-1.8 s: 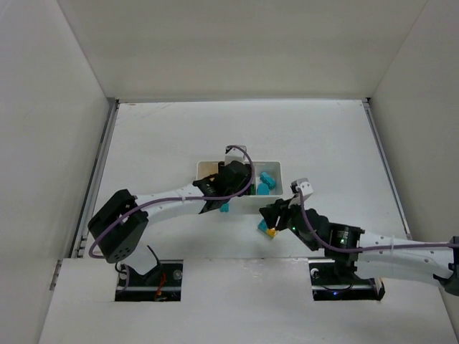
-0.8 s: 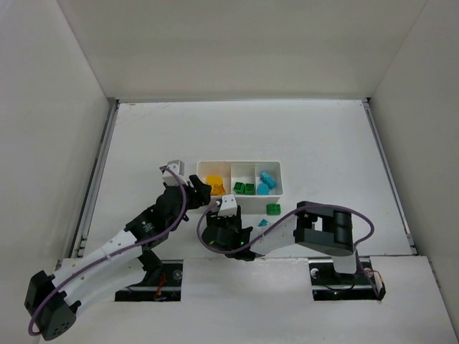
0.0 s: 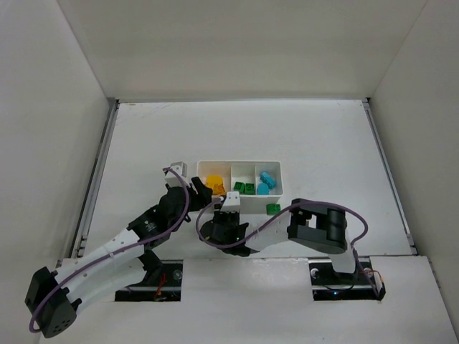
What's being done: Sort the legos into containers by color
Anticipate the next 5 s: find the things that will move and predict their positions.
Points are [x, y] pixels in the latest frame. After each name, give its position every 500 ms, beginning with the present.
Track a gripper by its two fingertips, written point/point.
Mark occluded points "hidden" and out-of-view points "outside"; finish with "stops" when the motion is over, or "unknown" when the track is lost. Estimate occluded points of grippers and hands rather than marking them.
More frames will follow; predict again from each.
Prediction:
small teal brick: hidden [265, 177] hidden hidden [271, 191] [271, 191] [271, 191] [271, 191] hidden hidden [271, 191]
green square brick: [273, 209] hidden [273, 209] [273, 209] [273, 209] hidden hidden hidden hidden [250, 186] [250, 186]
robot's left gripper: [196, 191]/[210, 189] [208, 197]/[216, 197] [233, 221]/[242, 224] [239, 221]/[248, 225] [237, 215]/[247, 218] [238, 214]/[248, 217] [234, 208]/[244, 211] [223, 199]/[233, 200] [209, 195]/[219, 195] [208, 198]/[219, 198] [213, 197]/[224, 198]
robot's right gripper: [221, 209]/[229, 208] [237, 199]/[246, 198] [262, 179]/[271, 179] [269, 180]/[279, 181] [270, 208]/[289, 210] [268, 210]/[285, 211] [264, 210]/[276, 211] [259, 205]/[271, 205] [242, 175]/[254, 174] [248, 174]/[260, 173] [257, 233]/[277, 223]

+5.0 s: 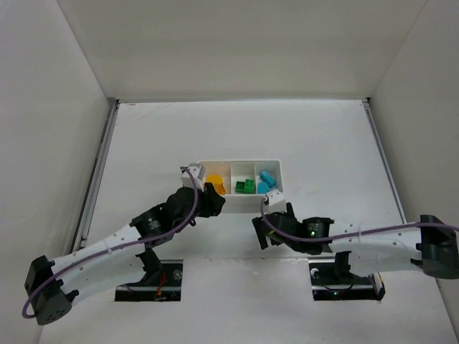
larger teal brick: hidden hidden hidden hidden [248, 193] [246, 189] [244, 184] [242, 183] [240, 183] [237, 183] [250, 184]
yellow brick: hidden hidden hidden hidden [250, 203] [247, 199] [244, 195] [242, 194] [239, 194] [236, 195] [233, 195]
flat green plate: hidden hidden hidden hidden [244, 199] [241, 194] [238, 189] [237, 188] [234, 187] [231, 188] [229, 187]
robot's left gripper: [213, 197]/[224, 199] [213, 198]/[224, 200] [212, 200]/[223, 201] [211, 202]/[221, 203] [219, 205]/[228, 204] [232, 204]/[241, 204] [232, 197]/[238, 195] [232, 198]/[237, 196] [232, 194]/[237, 192] [232, 192]/[234, 191] [225, 189]/[227, 188]
robot's right gripper: [259, 235]/[279, 225] [260, 234]/[279, 225] [260, 230]/[272, 224] [256, 220]/[263, 217] [245, 193]/[251, 193] [243, 189]/[246, 191] [241, 185]/[242, 187] [239, 184]/[241, 187] [236, 184]/[237, 186] [233, 184]/[234, 187] [242, 182]/[243, 184]

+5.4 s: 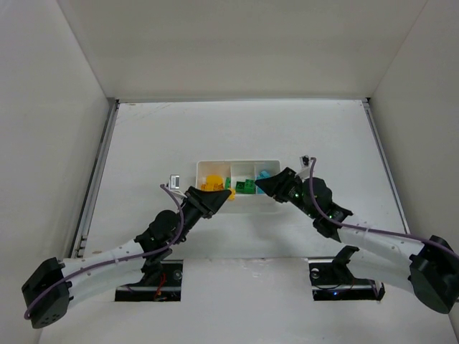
yellow brick: [231, 194] [235, 193] [234, 195] [240, 202] [240, 203] [245, 203] [248, 203] hidden [209, 190] hidden hidden
flat green plate: [227, 187] [232, 187] [232, 188] [237, 197] [238, 198] [236, 197] [230, 192] [213, 178] [203, 172] [231, 174] [244, 174]
robot's left gripper: [226, 191]/[229, 189] [231, 191]/[234, 188] [230, 192]/[232, 188] [237, 201]/[239, 196] [237, 203]/[239, 198] [238, 203]/[239, 199] [229, 195]/[231, 191] [209, 177]/[211, 174] [201, 177]/[205, 174] [226, 181]/[232, 179] [241, 174]/[249, 173]
robot's right gripper: [256, 182]/[260, 184] [262, 177]/[276, 178] [246, 200]/[258, 190] [234, 214]/[246, 199] [235, 209]/[241, 202] [238, 210]/[243, 203] [246, 209]/[251, 202] [227, 198]/[233, 193] [218, 176]/[232, 168] [280, 170]/[283, 170] [281, 173]/[293, 174]

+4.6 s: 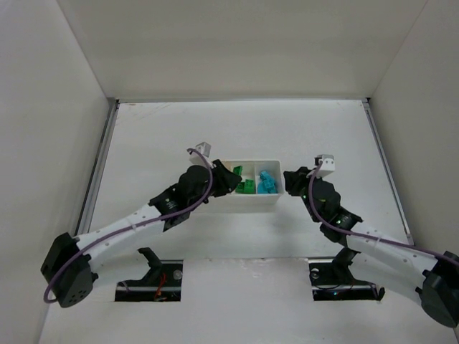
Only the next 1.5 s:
flat green plate: [237, 175] [246, 173] [243, 180] [242, 181]
robot's left gripper: [233, 178]/[240, 177] [241, 175]/[251, 173] [225, 166]/[251, 162] [168, 188]/[193, 178]
robot's right gripper: [284, 172]/[288, 172] [281, 172]/[294, 173] [284, 171]/[300, 173] [307, 169]/[313, 172]

